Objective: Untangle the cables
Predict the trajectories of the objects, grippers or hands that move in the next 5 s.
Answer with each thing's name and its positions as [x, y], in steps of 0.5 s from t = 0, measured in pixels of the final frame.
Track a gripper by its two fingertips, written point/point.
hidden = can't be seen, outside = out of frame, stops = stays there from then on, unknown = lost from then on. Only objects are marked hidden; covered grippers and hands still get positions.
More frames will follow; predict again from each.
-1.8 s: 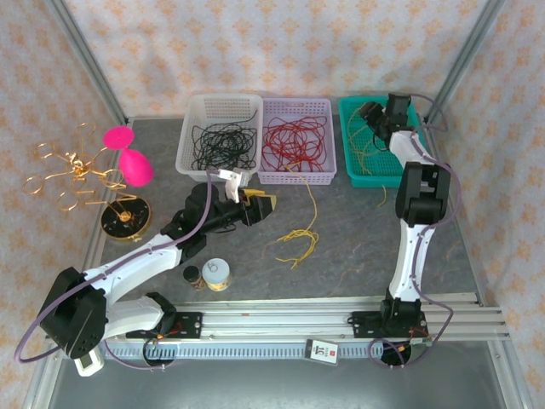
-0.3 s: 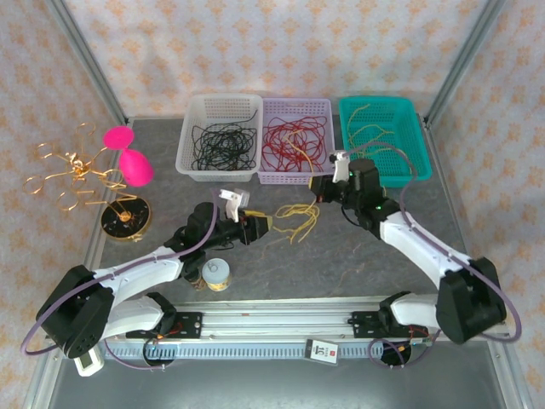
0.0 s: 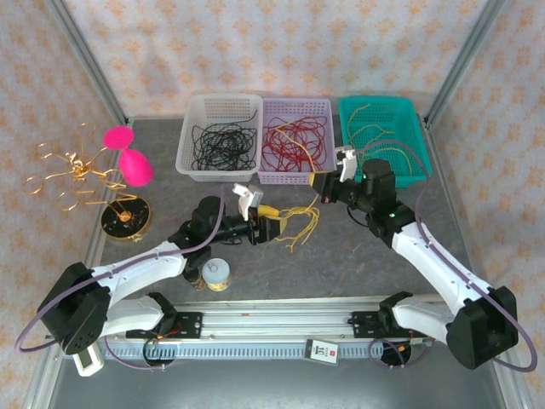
yellow cable: [300, 219] [301, 222] [301, 220] [288, 202] [270, 196] [259, 197] [263, 193] [272, 185] [274, 184] [274, 178] [274, 178]
yellow cable: [299, 226] [300, 229] [304, 232] [321, 204] [344, 165] [350, 154] [326, 210] [300, 263] [297, 257] stops
yellow cable: [307, 186] [307, 187] [310, 181] [342, 163] [381, 125] [391, 108] [349, 166] [312, 223] stops
robot's left gripper: [278, 212]/[286, 220] [290, 214]/[294, 224] [287, 223]/[287, 223] [275, 216]/[275, 216] [256, 216]/[256, 217] [240, 224]/[240, 224] [242, 210]/[242, 210] [252, 206]/[252, 207] [255, 201]/[255, 201] [252, 196]/[253, 196] [252, 196]/[252, 196]
robot's right gripper: [311, 175]/[311, 175] [309, 177]/[309, 177] [311, 170]/[311, 170] [344, 154]/[344, 154] [371, 118]/[371, 118] [420, 88]/[420, 88] [345, 184]/[345, 184] [321, 204]/[335, 206] [317, 183]/[327, 182] [316, 202]/[324, 198] [303, 199]/[309, 197]

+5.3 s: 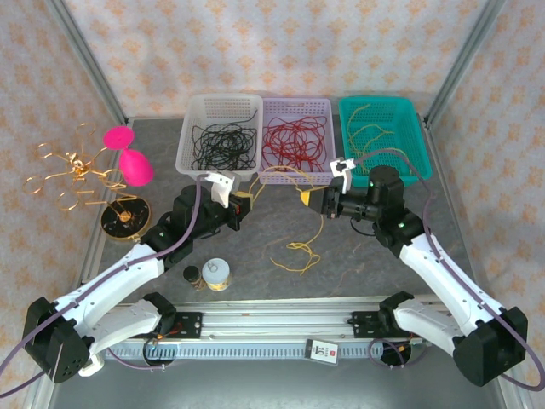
yellow cable: [272, 178] [252, 167] [257, 160] [263, 153] [263, 152] [261, 152] [259, 152] [264, 149] [270, 146] [276, 142] [368, 126]
robot's left gripper: [252, 196]/[252, 196] [232, 178]/[232, 178] [200, 153]/[201, 153] [233, 159]/[234, 159] [245, 170]/[245, 170] [242, 168]/[242, 168] [234, 165]/[235, 165] [241, 163]/[241, 163] [241, 166]/[242, 166] [233, 165]/[247, 164] [224, 167]/[239, 167]
robot's right gripper: [302, 195]/[304, 194] [321, 193]/[321, 193] [339, 201]/[339, 202] [282, 173]/[291, 166] [246, 156]/[256, 156] [251, 146]/[263, 150] [292, 138]/[306, 132] [254, 198]/[260, 181] [245, 190]/[251, 173] [252, 175]/[252, 175] [342, 107]/[342, 107]

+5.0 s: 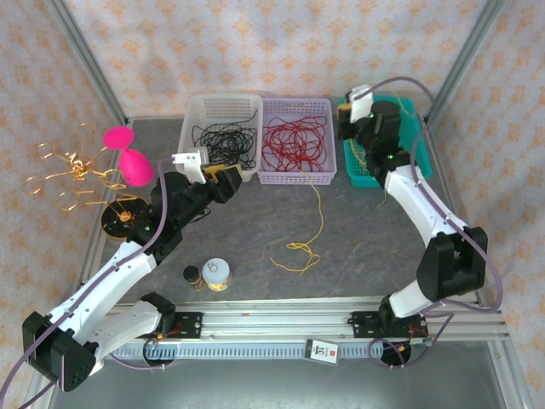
yellow cable: [297, 257] [297, 257] [297, 257] [297, 257] [296, 248] [295, 237] [294, 226] [299, 229] [302, 231] [302, 230] [298, 221]
yellow cable: [312, 222] [312, 222] [312, 222] [312, 222] [312, 211] [312, 198] [312, 184] [314, 180] [315, 179] [316, 178] [331, 164]
robot's left gripper: [224, 166]/[239, 166] [223, 175]/[238, 175] [226, 178]/[241, 178] [226, 183]/[240, 182] [229, 194]/[241, 194] [234, 203]/[245, 204] [245, 208]/[253, 210] [279, 212]/[285, 219] [257, 216]/[266, 219] [279, 234]/[284, 230] [272, 228]/[272, 227]
robot's right gripper: [341, 108]/[341, 108] [361, 99]/[361, 99] [368, 110]/[368, 110] [361, 117]/[370, 123] [345, 128]/[357, 132] [316, 219]/[329, 222] [316, 197]/[316, 197] [319, 174]/[319, 174] [319, 174]/[319, 174] [319, 178]/[319, 178] [332, 165]/[332, 165]

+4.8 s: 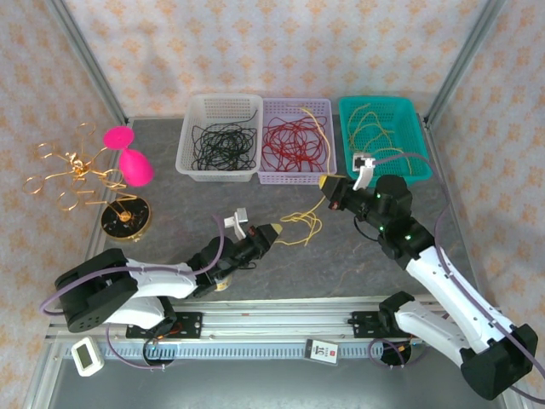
yellow cable: [302, 229] [290, 210] [263, 195] [243, 181] [254, 169] [267, 167] [283, 177] [295, 176] [301, 170] [319, 162] [347, 152]
yellow cable: [318, 177] [350, 145] [391, 133] [410, 136] [341, 198] [307, 224] stops
robot's left gripper: [281, 227]/[281, 227] [245, 223]/[245, 223] [218, 216]/[218, 216] [193, 212]/[194, 212] [198, 186]/[198, 186] [210, 177]/[210, 177] [227, 180]/[227, 180] [238, 179]/[238, 178] [239, 175]/[240, 175] [241, 176]/[241, 176] [227, 176]/[239, 174]
robot's right gripper: [322, 177]/[322, 177] [355, 145]/[355, 145] [387, 133]/[387, 133] [440, 124]/[440, 124] [357, 161]/[357, 161] [307, 218]/[311, 219] [313, 201]/[322, 203] [297, 188]/[306, 194] [286, 182]/[292, 189] [285, 175]/[285, 175] [357, 125]/[357, 125]

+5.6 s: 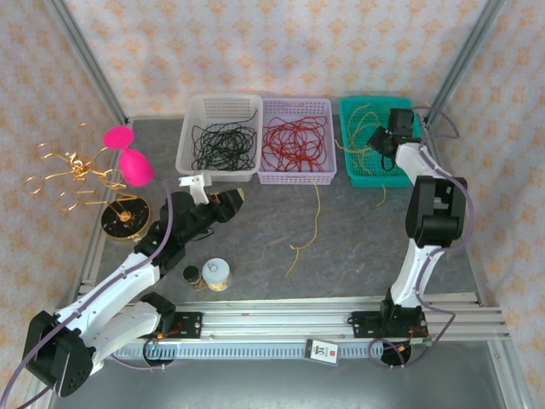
yellow cable: [381, 141] [391, 142] stops
yellow cable: [308, 226] [308, 226] [308, 226] [308, 226] [308, 226] [308, 226] [308, 224] [337, 190] [375, 147] [391, 131] [393, 133]
robot's left gripper: [230, 192]/[241, 191] [238, 199]/[249, 198] [263, 209]/[276, 211] [292, 223]/[307, 231] [286, 223]/[299, 230] [278, 225]/[292, 231] [273, 220]/[287, 227] [258, 203]/[273, 209] [252, 211]/[267, 216] [256, 217]/[270, 222] [262, 217]/[276, 222]
robot's right gripper: [380, 142]/[380, 142] [384, 140]/[392, 145] [388, 126]/[398, 132] [370, 162]/[379, 167] [305, 212]/[318, 213] [312, 202]/[323, 202] [315, 197]/[315, 197] [343, 133]/[343, 133] [406, 102]/[406, 102] [422, 101]/[422, 101] [425, 106]/[425, 106]

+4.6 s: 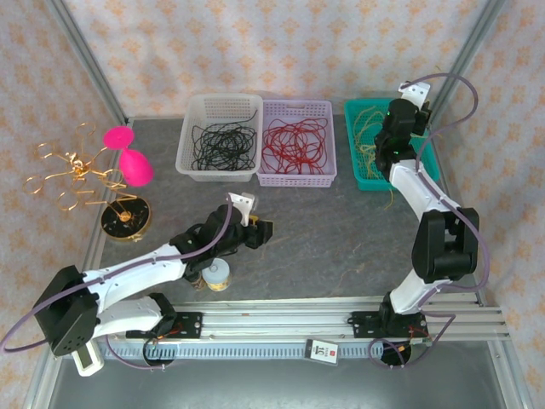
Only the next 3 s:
yellow cable: [395, 142] [395, 142] [392, 140] [388, 137] stops
yellow cable: [393, 128] [393, 134] [386, 137] [380, 141] [376, 144] stops
robot's left gripper: [257, 218]/[271, 223] [262, 217]/[276, 222] [263, 217]/[277, 221] [265, 214]/[279, 218] [261, 207]/[277, 212] [233, 190]/[252, 192] [176, 196]/[200, 192]
robot's right gripper: [424, 99]/[424, 99] [423, 108]/[423, 108] [400, 140]/[400, 140] [379, 139]/[384, 139] [373, 142]/[388, 142] [381, 141]/[399, 146] [374, 206]/[395, 211]

